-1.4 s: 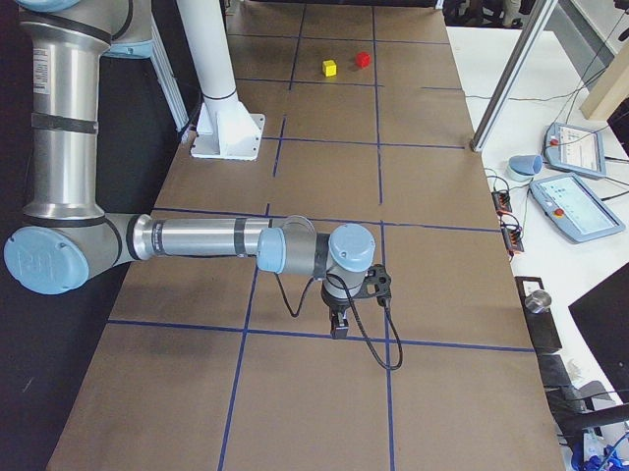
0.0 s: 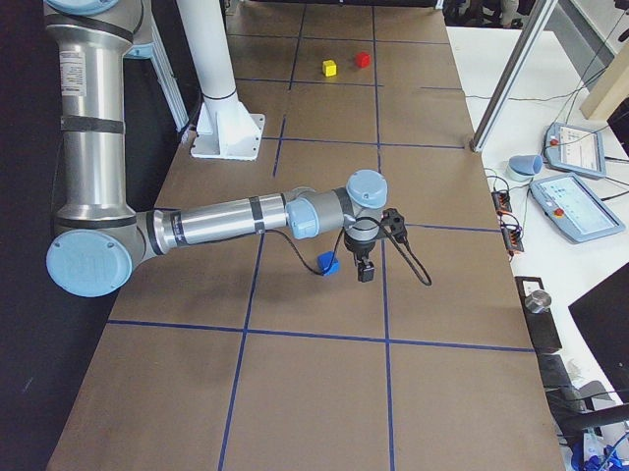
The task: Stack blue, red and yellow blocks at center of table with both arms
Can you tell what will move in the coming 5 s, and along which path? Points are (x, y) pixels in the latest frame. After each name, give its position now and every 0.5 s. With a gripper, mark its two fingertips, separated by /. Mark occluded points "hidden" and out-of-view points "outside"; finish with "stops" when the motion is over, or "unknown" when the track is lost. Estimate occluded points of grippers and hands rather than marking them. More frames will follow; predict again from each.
blue block: (328, 263) (328, 263) (328, 263) (328, 263) (337, 230) (346, 195) (350, 171) (347, 155) (344, 140) stops
robot's right gripper: (352, 251)/(362, 278) (337, 244)/(349, 268) (326, 247)/(338, 269) (322, 256)/(332, 277) (332, 249)/(338, 262) (347, 210)/(352, 223) (352, 161)/(353, 172) (353, 136)/(352, 145) (347, 134)/(346, 143) (346, 128)/(345, 143) (364, 121)/(364, 137)

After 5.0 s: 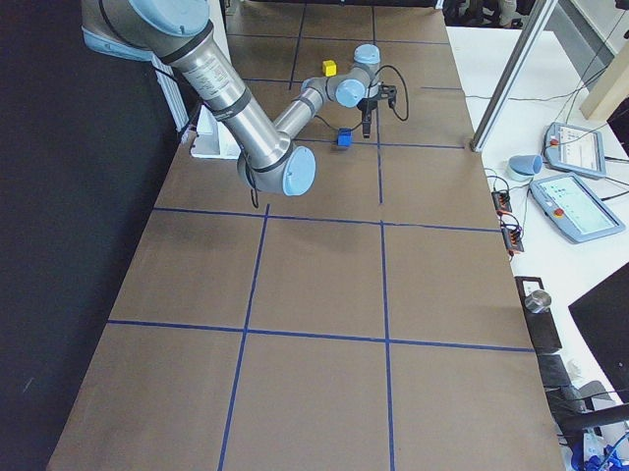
red block: hidden hidden hidden (363, 60) (363, 60) (363, 60) (363, 60) (364, 59) (364, 58) (365, 66) (365, 84)
robot's left gripper: outside/(339, 2) outside/(347, 1) outside outside/(360, 7) (365, 27)/(355, 35) (365, 41)/(354, 48) (365, 48)/(353, 54) (363, 55)/(352, 61) (362, 58)/(355, 62) (365, 58)/(361, 62) (364, 79)/(364, 84)
robot's right gripper: (361, 121)/(361, 137) (392, 137)/(397, 155) (391, 197)/(404, 220) (340, 277)/(356, 306) (328, 291)/(343, 322) (328, 292)/(343, 323) stops

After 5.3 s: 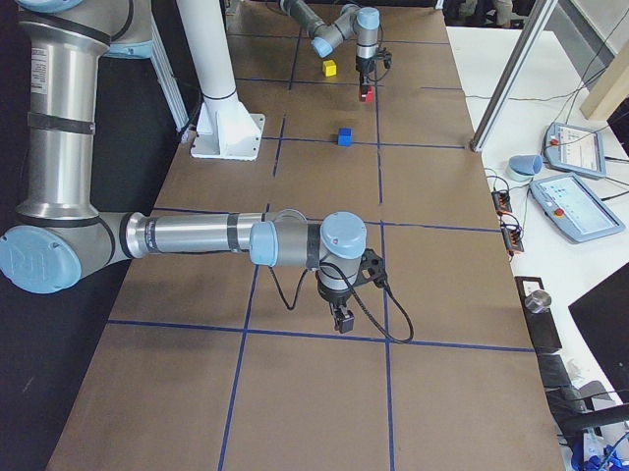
red block: (366, 94) (357, 107) (349, 120) (346, 126) stops
robot's left gripper: (360, 94)/(360, 100) (343, 115)/(343, 123) (342, 124)/(341, 134) (342, 125)/(341, 134) (342, 125)/(340, 134) (341, 126)/(340, 135) (342, 125)/(340, 135) (350, 117)/(347, 129) (359, 83)/(356, 94) (347, 46)/(345, 58) (336, 41)/(340, 51)

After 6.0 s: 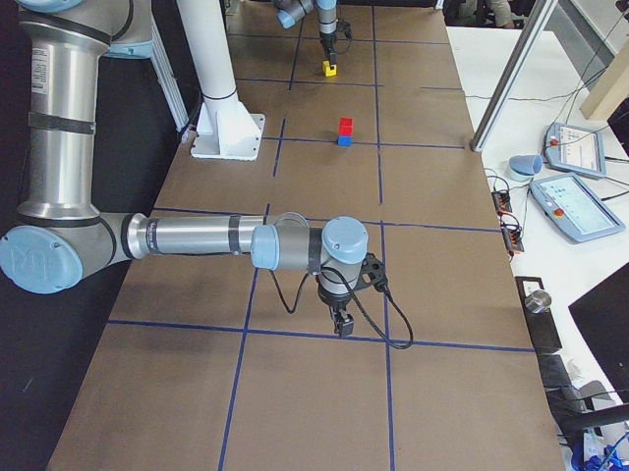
yellow block: (329, 68) (329, 68) (328, 69) (327, 70) (336, 83) (346, 97) (353, 109) (350, 112) (346, 114) stops
robot's left gripper: (326, 56)/(330, 68) (327, 60)/(330, 71) (326, 64)/(329, 71) (327, 70)/(329, 76) (335, 83)/(335, 89) (346, 101)/(346, 108) (351, 109)/(351, 117) (347, 112)/(347, 120) (342, 115)/(342, 123) stops

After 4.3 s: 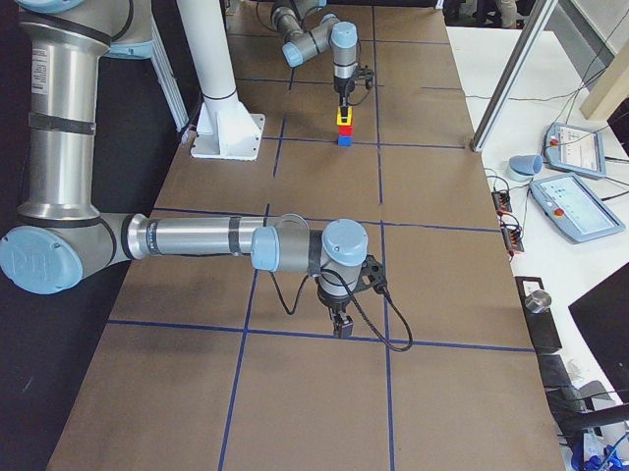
robot's left gripper: (342, 115)/(341, 124) (342, 115)/(341, 124) (343, 114)/(343, 123) (344, 114)/(343, 123) (344, 111)/(344, 123) (351, 90)/(349, 104) (356, 50)/(351, 63) (355, 6)/(350, 16) outside outside outside

